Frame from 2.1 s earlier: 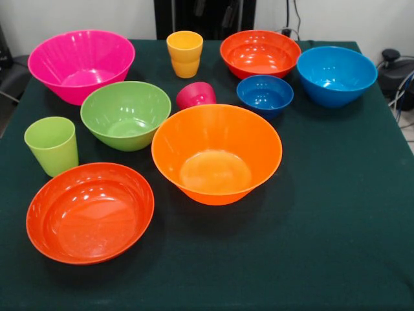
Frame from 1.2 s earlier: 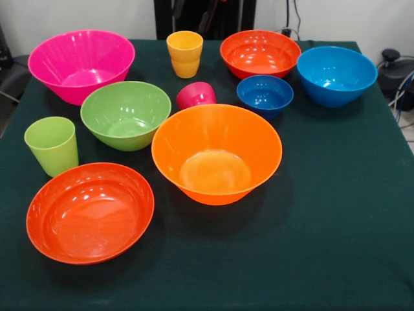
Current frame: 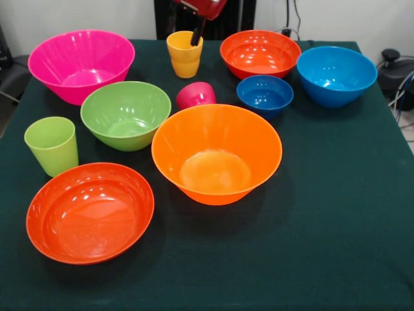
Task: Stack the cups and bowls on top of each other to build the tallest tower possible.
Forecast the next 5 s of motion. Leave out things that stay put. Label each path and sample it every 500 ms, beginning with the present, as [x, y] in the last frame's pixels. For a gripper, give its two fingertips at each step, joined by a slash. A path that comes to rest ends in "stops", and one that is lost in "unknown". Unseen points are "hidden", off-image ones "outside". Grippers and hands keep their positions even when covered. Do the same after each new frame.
gripper: [194, 43]/[176, 33] [189, 48]/[171, 39] [198, 51]/[179, 43] [214, 50]/[196, 42] [226, 49]/[209, 41] [234, 49]/[217, 40] [226, 53]/[211, 43] [220, 54]/[206, 44] [220, 53]/[206, 43] [210, 52]/[197, 42] [201, 50]/[188, 39]

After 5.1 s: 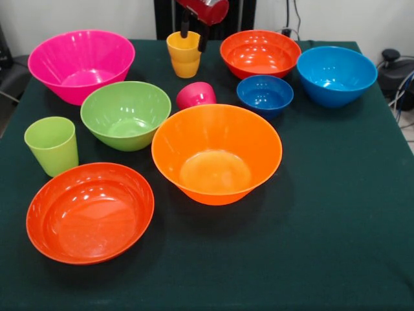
yellow cup: [185, 54] [185, 54] [185, 54] [185, 51] [184, 48] [180, 45] [186, 45] [196, 33] [212, 28] [228, 35] [244, 43]
gripper: [200, 49]/[187, 39] [200, 50]/[188, 40] [202, 50]/[189, 40] [204, 52]/[191, 42] [202, 52]/[190, 43] [194, 50]/[194, 50] [200, 50]/[200, 50] [211, 38]/[211, 38] [229, 33]/[229, 33] [247, 40]/[247, 40] [261, 45]/[261, 45]

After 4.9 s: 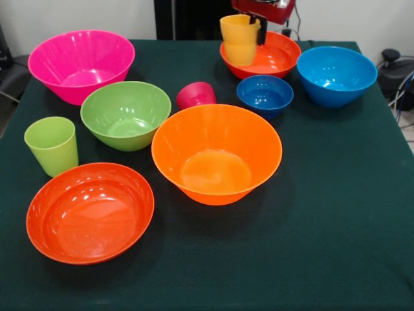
yellow cup: [240, 40] [257, 57] [261, 74] [259, 92] [255, 104] [256, 96] [268, 69] [287, 37] [289, 49] [283, 88] [277, 115]
large orange bowl: [217, 154] [217, 154] [216, 154] [213, 158] [205, 168] [202, 171] stops
gripper: [259, 43]/[259, 43] [277, 59]/[277, 59] [280, 76]/[280, 76] [279, 98]/[279, 98] [275, 112]/[275, 112] [272, 112]/[272, 112] [290, 69]/[290, 69] [314, 32]/[314, 32] [309, 48]/[309, 48] [313, 96]/[313, 96] [307, 121]/[307, 121]

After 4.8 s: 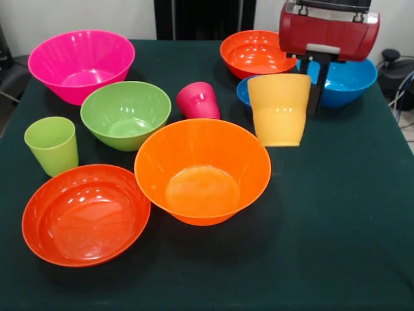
yellow cup: [279, 109] [274, 125] [261, 141] [232, 135] [225, 134] [225, 138] [230, 147] [230, 158] [227, 165] stops
gripper: [310, 112]/[310, 112] [306, 128]/[306, 128] [293, 143]/[293, 143] [254, 138]/[254, 138] [243, 136]/[243, 136] [247, 140]/[247, 140] [252, 150]/[252, 150] [251, 165]/[251, 165] [249, 173]/[249, 173] [249, 172]/[249, 172] [249, 167]/[249, 167]

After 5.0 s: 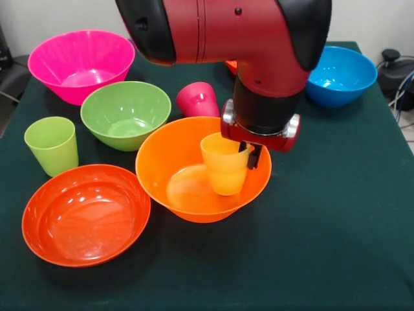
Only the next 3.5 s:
yellow cup: [226, 163] [230, 154] [222, 149] [201, 144] [184, 133] [181, 112] [178, 92] [176, 89]
gripper: [249, 168]/[249, 168] [254, 158]/[254, 158] [254, 154]/[254, 154] [232, 151]/[232, 151] [208, 146]/[208, 146] [203, 133]/[203, 133] [200, 103]/[200, 103] [199, 97]/[199, 97]

